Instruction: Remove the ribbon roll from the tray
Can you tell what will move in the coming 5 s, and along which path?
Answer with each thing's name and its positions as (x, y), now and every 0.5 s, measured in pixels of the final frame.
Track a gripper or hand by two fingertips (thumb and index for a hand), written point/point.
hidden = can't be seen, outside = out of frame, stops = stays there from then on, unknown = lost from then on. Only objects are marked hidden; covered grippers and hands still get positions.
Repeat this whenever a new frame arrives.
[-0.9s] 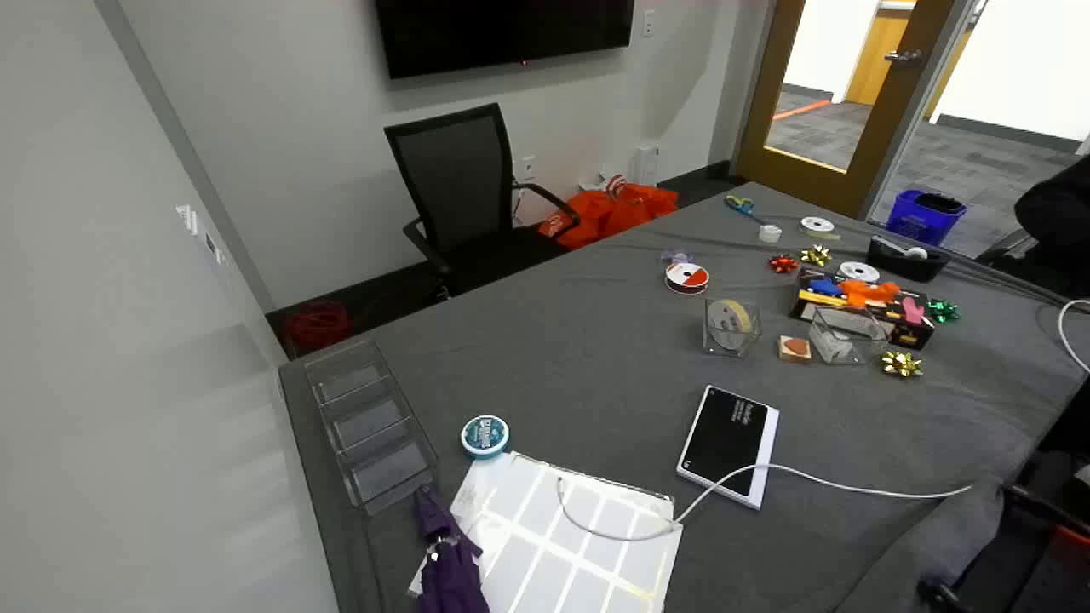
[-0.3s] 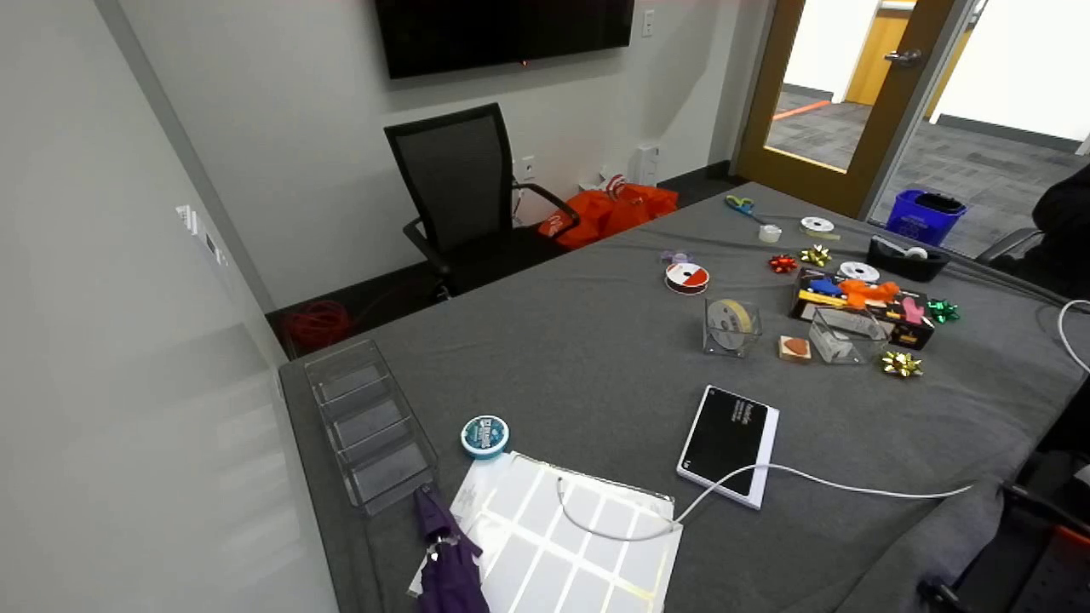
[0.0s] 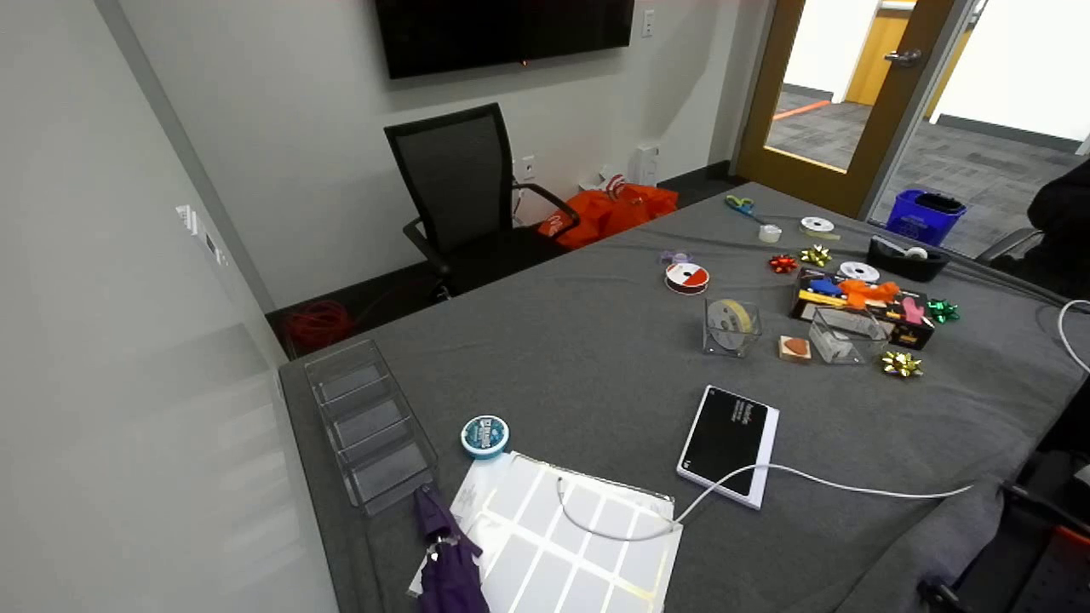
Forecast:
human hand: outside (1063, 203)/(1051, 221) (1027, 206)/(1012, 226) (995, 219)/(981, 237) (976, 226)/(961, 243) (1012, 218)/(996, 235) outside outside outside (1087, 235)/(1080, 254) (1087, 242)/(1076, 261)
gripper: outside (1075, 229)/(1082, 249) (958, 213)/(944, 238) (878, 203)/(865, 226) (828, 204)/(815, 226) (803, 208)/(786, 228) (802, 208)/(784, 228) (780, 222)/(748, 232) (763, 234)/(724, 241) (755, 246)/(715, 255) (756, 259)/(717, 271)

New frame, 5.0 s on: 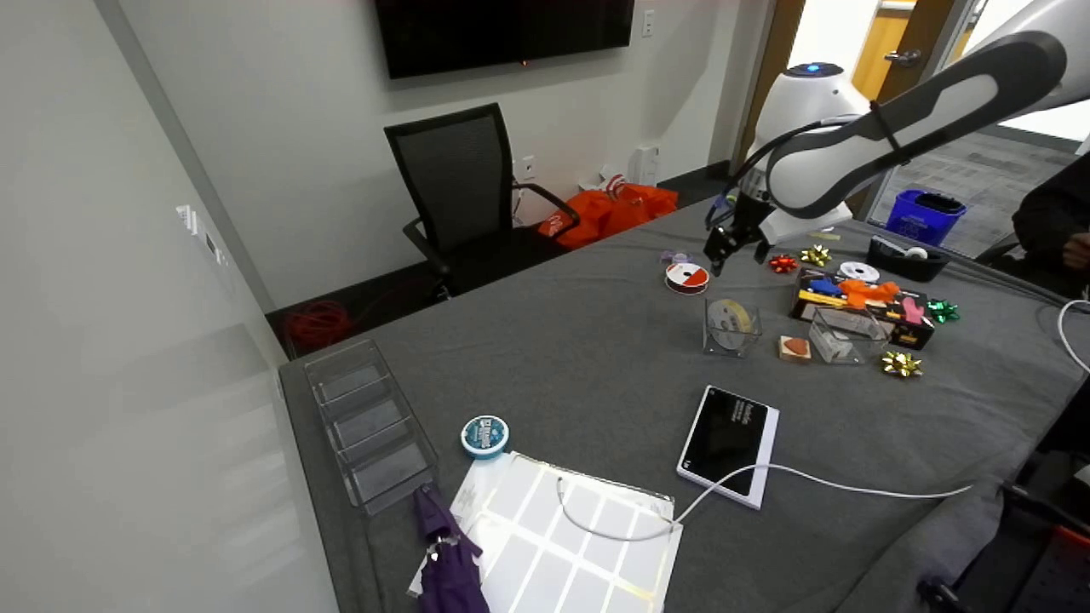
gold ribbon roll: (731, 322) (731, 322) (731, 322) (731, 322) (729, 322) (726, 322) (724, 322) (723, 303) (752, 290) (798, 296) (834, 330)
human hand: (1087, 242)/(1076, 261) (1088, 253)/(1081, 270) outside (1088, 271)/(1076, 284) outside outside outside outside outside outside outside
gripper: (756, 259)/(717, 271) (751, 275)/(713, 288) (754, 284)/(718, 299) (751, 292)/(717, 307) (740, 304)/(710, 317) (728, 309)/(716, 314) (725, 306)/(716, 309) (725, 285)/(716, 287) (753, 271)/(744, 274) (800, 274)/(793, 278) (833, 313)/(828, 319)

